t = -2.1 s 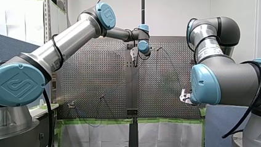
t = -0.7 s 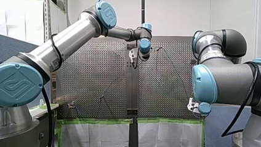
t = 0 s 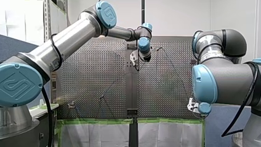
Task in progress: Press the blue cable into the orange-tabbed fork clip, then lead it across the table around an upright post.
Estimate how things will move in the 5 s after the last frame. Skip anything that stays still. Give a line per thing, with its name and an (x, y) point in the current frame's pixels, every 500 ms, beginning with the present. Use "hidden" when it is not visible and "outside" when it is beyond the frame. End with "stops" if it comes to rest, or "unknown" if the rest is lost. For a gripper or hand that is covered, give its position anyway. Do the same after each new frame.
robot's left gripper: (148, 58) (148, 59) (149, 58) (150, 54) (152, 48) (148, 43) (153, 34) (156, 38) (154, 38) (150, 39) (146, 38)

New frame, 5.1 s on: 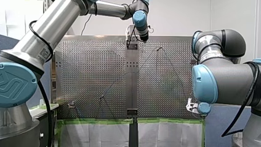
robot's left gripper: (145, 38) (144, 38) (148, 37) (148, 38) (146, 37) (147, 28) (148, 27) (148, 35) (147, 43) (145, 50) (142, 57)

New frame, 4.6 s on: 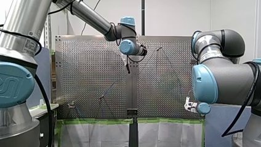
robot's left gripper: (144, 51) (142, 58) (137, 68) (131, 79) (123, 86) (115, 89) (114, 86) stops

